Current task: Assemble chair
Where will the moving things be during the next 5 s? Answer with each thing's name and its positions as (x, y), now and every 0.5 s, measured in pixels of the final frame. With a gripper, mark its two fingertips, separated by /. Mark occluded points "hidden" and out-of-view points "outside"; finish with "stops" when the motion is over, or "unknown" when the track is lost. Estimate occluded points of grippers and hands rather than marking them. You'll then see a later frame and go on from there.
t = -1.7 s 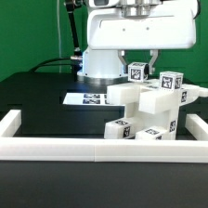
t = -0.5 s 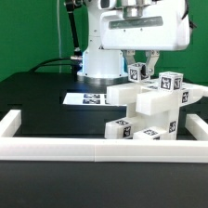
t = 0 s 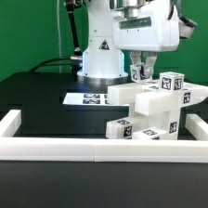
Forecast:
white tagged chair nut: (141, 73) (143, 73) (145, 73) (145, 73) (146, 73) (146, 72) (146, 72) (146, 72) (147, 73) (148, 73) (151, 73)
gripper: (139, 73)/(146, 75) (144, 74)/(147, 75) (149, 76)/(145, 79) (152, 76)/(143, 80) (149, 75)/(148, 80) (140, 76)/(156, 79) (132, 76)/(162, 77) (134, 76)/(160, 76) (140, 76)/(154, 76) (141, 77)/(153, 77) (145, 77)/(151, 78)

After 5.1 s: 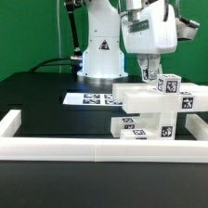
white tagged chair nut: (152, 73) (153, 74) (155, 74) (155, 74) (154, 74) (153, 74) (153, 74) (154, 74) (156, 75) stops
gripper: (146, 77)/(151, 78) (147, 76)/(153, 78) (145, 74)/(163, 76) (139, 76)/(168, 76) (136, 74)/(171, 74) (145, 74)/(161, 74) (146, 74)/(161, 74) (146, 75)/(158, 75) (149, 75)/(156, 76) (152, 75)/(155, 76) (147, 74)/(164, 75)

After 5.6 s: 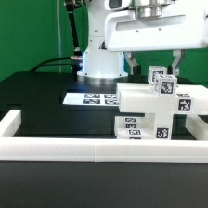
gripper: (139, 75)/(170, 75) (138, 75)/(173, 74) (148, 75)/(163, 75) (148, 75)/(163, 75) (149, 75)/(161, 75) (153, 76)/(159, 76) (152, 74)/(167, 76) (147, 75)/(175, 74) (143, 74)/(179, 74) (147, 74)/(172, 74) (152, 74)/(168, 74)

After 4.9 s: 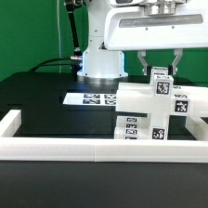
white tagged chair nut: (160, 76) (161, 76) (163, 76) (166, 77) (167, 77) (167, 77) (167, 77) (166, 77) (165, 77) (166, 78) (171, 78)
gripper: (152, 74)/(168, 74) (152, 75)/(166, 74) (156, 75)/(166, 74) (161, 75)/(168, 75) (154, 73)/(179, 72) (150, 75)/(183, 74) (147, 76)/(183, 76) (153, 77)/(177, 76) (157, 76)/(173, 76) (159, 76)/(173, 77) (165, 76)/(175, 77)

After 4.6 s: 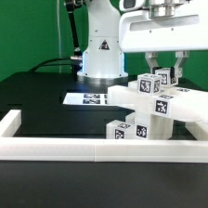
white tagged chair nut: (167, 78) (172, 78) (174, 78) (174, 78) (174, 78) (174, 78) (174, 79) (174, 79) (175, 79) (176, 79) (177, 79)
gripper: (160, 76)/(173, 77) (167, 76)/(175, 77) (166, 76)/(182, 77) (161, 75)/(190, 75) (156, 77)/(192, 77) (160, 76)/(189, 77) (166, 77)/(182, 77) (167, 77)/(182, 77) (168, 77)/(182, 77) (172, 77)/(182, 77) (170, 77)/(186, 77)

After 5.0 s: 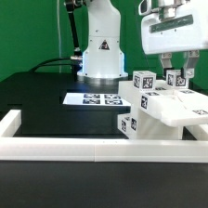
white tagged chair nut: (177, 79) (178, 79) (178, 79) (178, 79) (178, 79) (178, 79) (177, 80) (178, 80) (180, 79) (182, 79) (184, 79)
white chair assembly: (159, 109) (159, 109) (159, 109) (159, 109) (159, 109) (159, 109) (159, 108) (159, 108) (160, 108) (162, 108) (164, 108)
gripper: (170, 77)/(186, 77) (165, 77)/(197, 77) (162, 77)/(198, 77) (161, 77)/(195, 77) (170, 77)/(185, 77) (170, 77)/(186, 77) (170, 77)/(186, 77) (172, 76)/(186, 77) (175, 76)/(186, 77) (179, 76)/(186, 77) (183, 76)/(186, 77)

